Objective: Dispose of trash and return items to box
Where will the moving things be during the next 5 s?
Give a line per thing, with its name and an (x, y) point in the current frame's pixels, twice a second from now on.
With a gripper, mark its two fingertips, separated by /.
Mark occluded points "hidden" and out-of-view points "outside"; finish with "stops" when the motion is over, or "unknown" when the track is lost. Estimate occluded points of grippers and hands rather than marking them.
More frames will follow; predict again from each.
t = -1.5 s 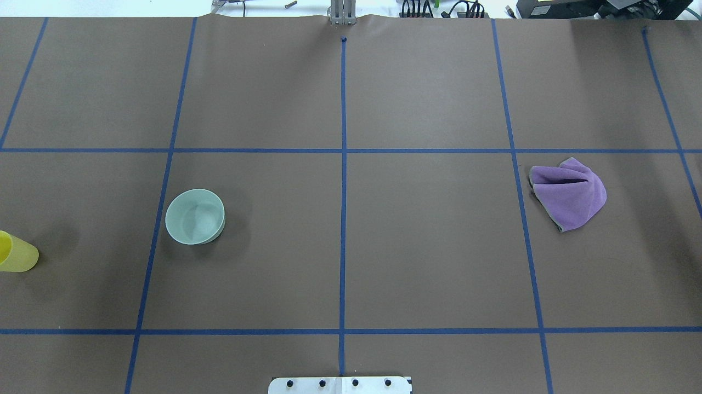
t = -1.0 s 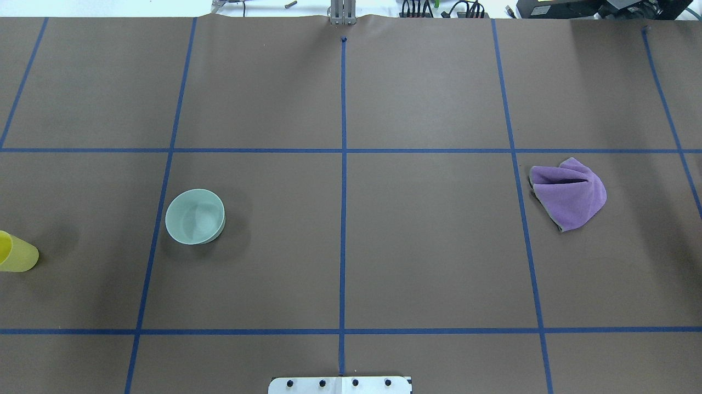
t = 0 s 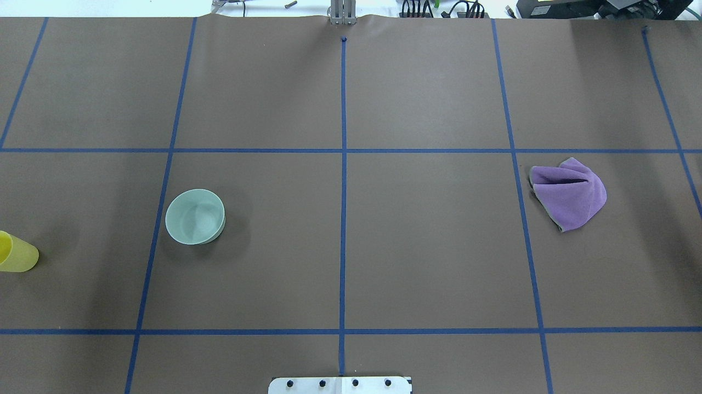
robot's left gripper: outside outside outside outside outside outside outside/(10, 265) outside/(2, 266) outside outside outside

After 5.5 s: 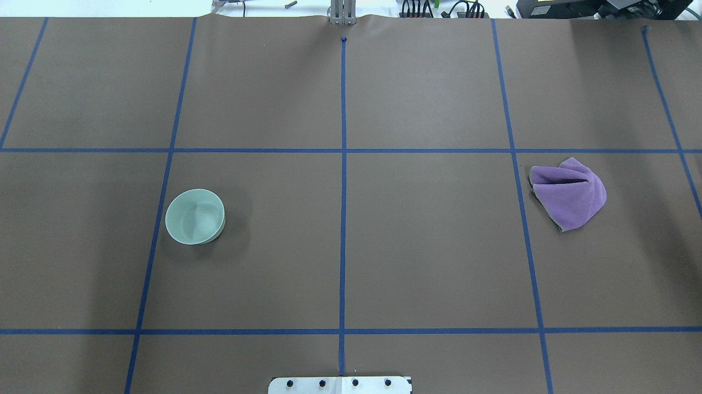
robot's right gripper: outside outside outside outside outside outside outside (695, 130)/outside (617, 147)/(659, 150) (578, 171)/(618, 173) (559, 188)/(597, 187)

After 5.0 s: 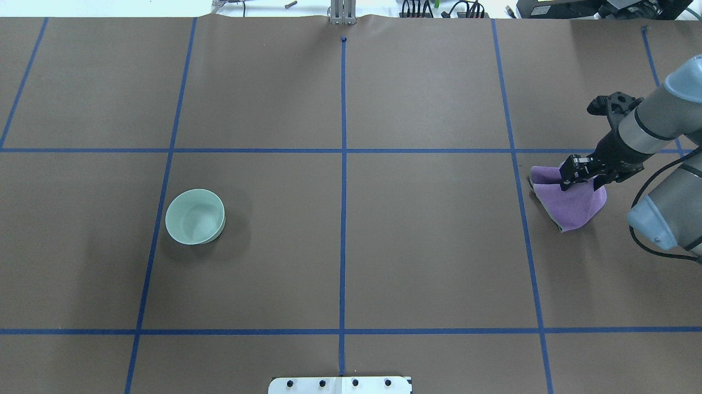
pale green bowl: (195, 217) (195, 217) (195, 217) (195, 217) (195, 217) (199, 217) (211, 219) (218, 196) (183, 159) (123, 117) (58, 85)
purple cloth: (568, 194) (571, 191) (596, 162) (637, 132) (646, 129) (654, 128) (663, 129) hidden hidden hidden hidden
robot's left gripper: outside (4, 166)/(45, 156) (96, 183)/(132, 170) (146, 209)/(181, 198) (159, 231)/(193, 222) (177, 237)/(193, 234) (192, 236)/(193, 236) (198, 224)/(198, 224) (180, 181)/(181, 181) (119, 139)/(120, 139) (37, 107)/(38, 107)
robot's right gripper: (559, 188)/(595, 188) (581, 181)/(585, 181) (617, 149)/(619, 149) (652, 126)/(654, 126) (662, 121)/(664, 121) (669, 120)/(671, 121) (677, 123)/(679, 123) outside outside outside outside

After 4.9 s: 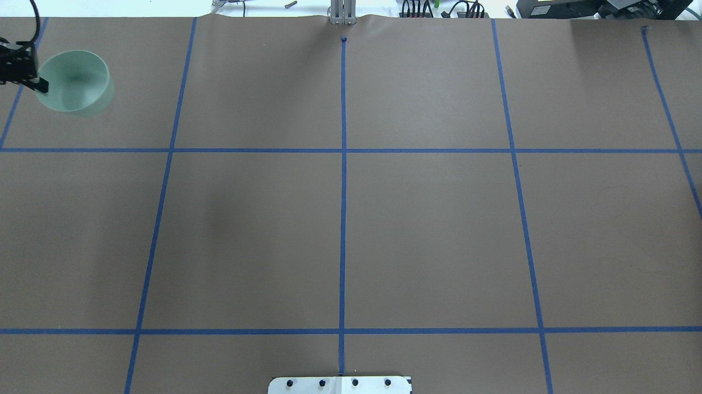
pale green bowl: (75, 83) (2, 90) hidden hidden hidden hidden hidden hidden hidden hidden hidden
robot's left gripper: (55, 111)/(56, 111) outside outside outside outside outside outside outside outside outside outside

